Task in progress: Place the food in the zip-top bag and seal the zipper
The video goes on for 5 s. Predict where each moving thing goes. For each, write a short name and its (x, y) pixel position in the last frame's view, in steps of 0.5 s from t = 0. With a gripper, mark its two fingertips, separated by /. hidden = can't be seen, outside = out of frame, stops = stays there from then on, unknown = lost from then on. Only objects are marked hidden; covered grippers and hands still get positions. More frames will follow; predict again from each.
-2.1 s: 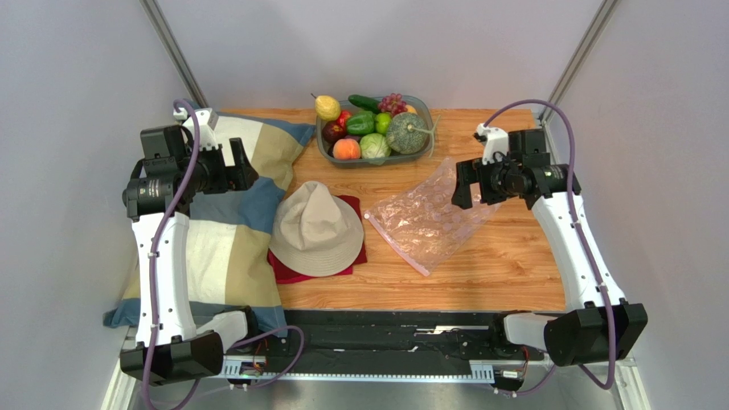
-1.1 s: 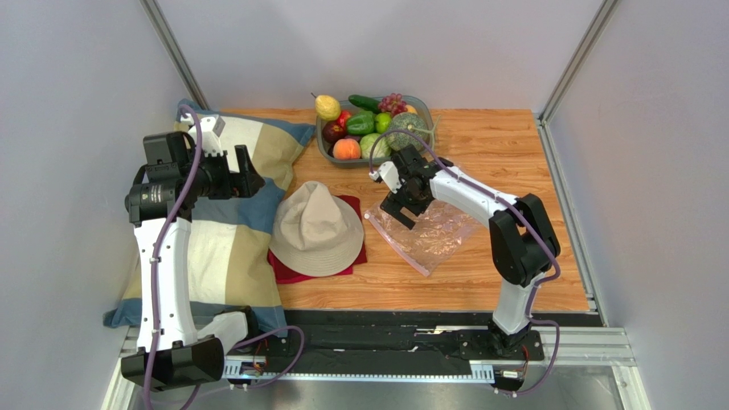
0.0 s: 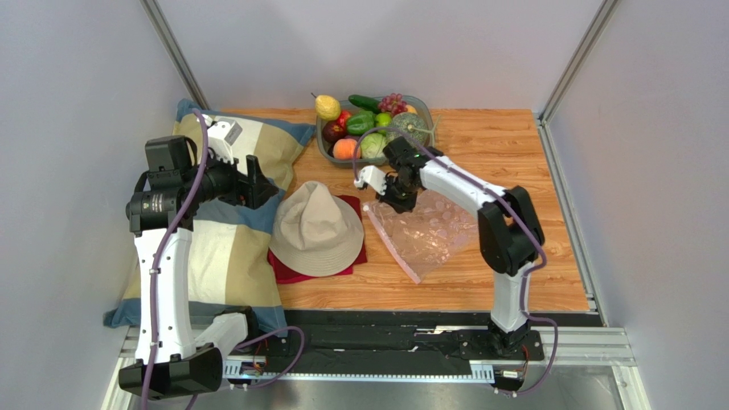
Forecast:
clear zip-top bag: (427, 224) (422, 202) (410, 219) (407, 215) (402, 189) (399, 177) (402, 180) (427, 184) (463, 196) (478, 214) (483, 214)
robot's left gripper: (251, 180)/(278, 189) (313, 161)/(328, 179) (364, 192)/(371, 204) (371, 203)/(373, 206) (385, 165)/(385, 165) (424, 172)/(424, 172) (412, 167)/(412, 167) (384, 162)/(384, 162) (435, 179)/(435, 179) (422, 175)/(432, 181) (419, 117)/(428, 135)
robot's right gripper: (400, 211)/(400, 211) (415, 172)/(415, 172) (410, 187)/(410, 187) (408, 187)/(408, 187) (434, 149)/(455, 141) (434, 164)/(452, 161) (440, 177)/(440, 177) (457, 173)/(457, 173) (496, 193)/(496, 193) (484, 199)/(484, 199) (474, 197)/(474, 197)

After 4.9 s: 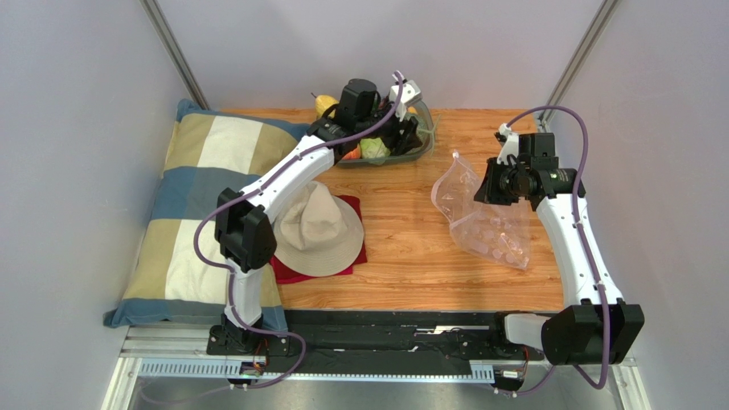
clear zip-top bag: (483, 215) (485, 213) (486, 213) (486, 213) (486, 214) (477, 208) (454, 196) (451, 214) (453, 231) (451, 235) (449, 237)
green netted melon: (408, 133) (408, 133) (408, 133) (408, 133) (408, 133) (407, 125) (407, 101) (418, 138) (424, 179) (425, 195) (423, 205)
robot's left gripper: (412, 128)/(423, 144) (417, 125)/(421, 143) (421, 123)/(423, 136) (427, 125)/(428, 133) (429, 128)/(429, 128) (428, 117)/(428, 117) (412, 62)/(412, 62) (428, 108)/(428, 108) (433, 146)/(433, 146) (429, 167)/(429, 167) (416, 182)/(416, 182)
robot's right gripper: (476, 198)/(476, 198) (476, 196)/(476, 196) (476, 196)/(476, 196) (475, 196)/(475, 196) (474, 195)/(474, 195) (467, 189)/(467, 189) (450, 170)/(450, 170) (438, 184)/(438, 184) (432, 203)/(432, 203) (432, 211)/(432, 211) (433, 221)/(433, 221)

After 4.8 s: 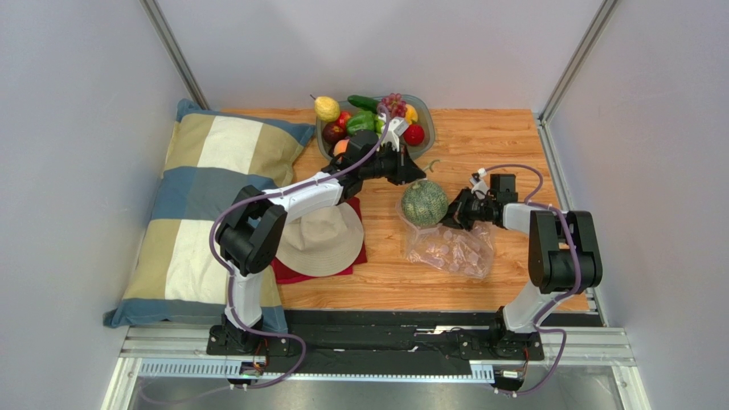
clear zip-top bag: (449, 237) (449, 238) (459, 237) (463, 234) stops
green netted melon: (424, 203) (421, 210) (419, 214) (419, 220) (421, 224) (423, 223) (423, 221) stops
robot's left gripper: (425, 175)/(425, 175) (410, 188)/(410, 188) (420, 198)/(420, 198) (426, 201)/(427, 204) (409, 196)/(415, 207) (395, 229)/(399, 232) (396, 231)/(399, 232) (395, 225)/(399, 225) (398, 227)/(401, 227) (398, 221)/(398, 221) (389, 205)/(395, 208)
robot's right gripper: (432, 219)/(432, 219) (434, 223)/(434, 223) (441, 214)/(441, 214) (441, 211)/(441, 211) (444, 214)/(444, 214) stops

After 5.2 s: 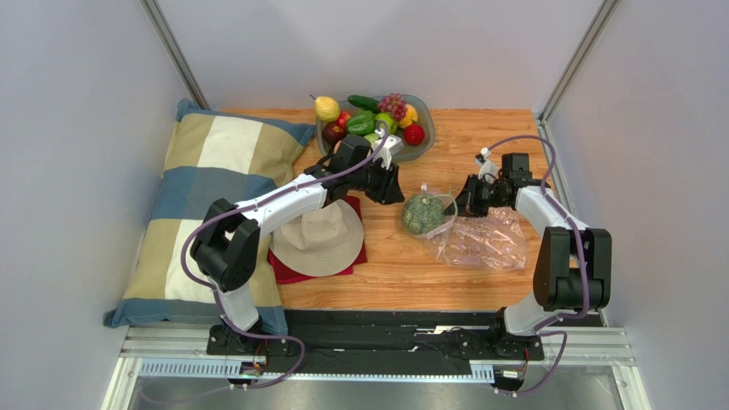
clear zip-top bag: (469, 232) (473, 229) (478, 225) (481, 221) (480, 220) (483, 221) (490, 222) stops
green netted melon: (424, 214) (428, 213) (429, 208) (428, 202) (430, 202) (436, 206) (445, 211) (447, 208) stops
robot's left gripper: (399, 196)/(404, 200) (409, 214)/(414, 217) (422, 214)/(426, 217) (420, 220)/(424, 223) (406, 217)/(410, 219) (414, 189)/(419, 191) (424, 206)/(429, 208) (424, 204)/(428, 206) (436, 199)/(439, 201) (430, 197)/(437, 201) (437, 174)/(452, 180)
robot's right gripper: (445, 212)/(445, 212) (441, 206)/(447, 209) (437, 205)/(450, 210) (437, 206)/(450, 210) (454, 188)/(468, 193) (452, 188)/(467, 195) (443, 192)/(464, 199) (460, 188)/(474, 198) (455, 189)/(471, 198) (469, 197)/(469, 197) (470, 205)/(470, 205)

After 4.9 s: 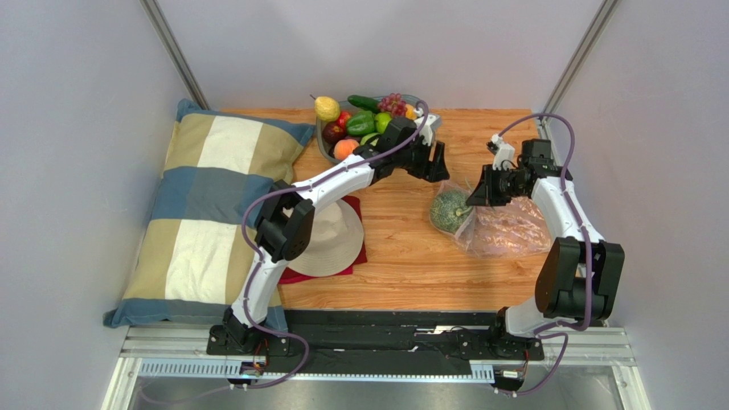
clear zip-top bag: (493, 221) (492, 219) (493, 218) (493, 218) (485, 211) (461, 203) (450, 200) stops
green netted melon: (452, 211) (450, 211) (451, 211) (454, 212) (463, 215) (456, 215) (445, 217) (437, 215) (437, 216) (437, 216) (430, 216)
robot's left gripper: (434, 171)/(449, 177) (434, 182)/(446, 186) (430, 189)/(441, 192) (443, 196)/(443, 196) (445, 197)/(445, 197) (448, 199)/(448, 199) (430, 204)/(430, 204) (420, 199)/(420, 199) (420, 201)/(420, 201) (420, 199)/(420, 199) (408, 204)/(408, 204)
robot's right gripper: (469, 203)/(469, 203) (472, 210)/(473, 210) (474, 207)/(475, 207) (478, 206)/(478, 206) (479, 196)/(480, 195) (458, 201)/(458, 201) (437, 210)/(446, 201) (452, 219)/(469, 205) (453, 250)/(459, 241) (453, 240)/(458, 231) (452, 241)/(460, 227)

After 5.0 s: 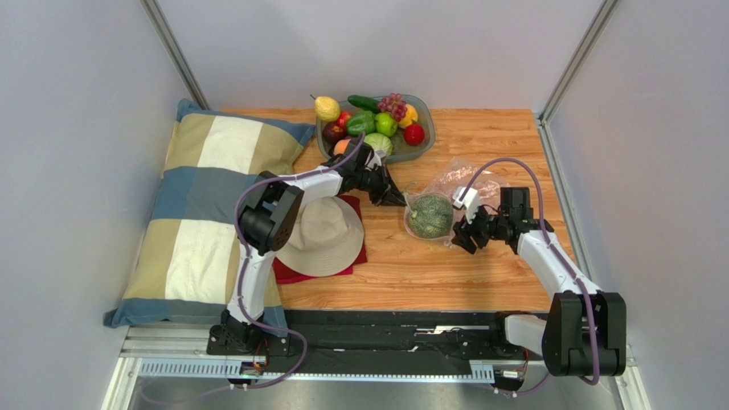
clear zip-top bag: (454, 200) (448, 199) (443, 199) (438, 196) (435, 191) (428, 187) (424, 187) (424, 202) (424, 202) (428, 202) (425, 190)
green netted melon: (429, 216) (427, 213) (424, 214) (423, 205) (423, 195) (423, 186) (419, 185) (421, 199) (420, 200) (428, 207) (414, 207)
robot's left gripper: (408, 204)/(408, 204) (405, 197)/(405, 197) (404, 198)/(404, 198) (400, 198)/(400, 198) (404, 183)/(404, 183) (402, 180)/(402, 180) (400, 161)/(400, 161) (407, 166)/(407, 166) (411, 161)/(411, 161) (421, 160)/(421, 160) (429, 146)/(429, 146)
robot's right gripper: (452, 241)/(460, 227) (446, 235)/(451, 226) (444, 237)/(448, 228) (443, 232)/(443, 232) (444, 212)/(444, 212) (443, 203)/(443, 203) (437, 211)/(437, 211) (434, 217)/(434, 217) (438, 215)/(438, 215) (440, 226)/(440, 226) (439, 216)/(439, 216)

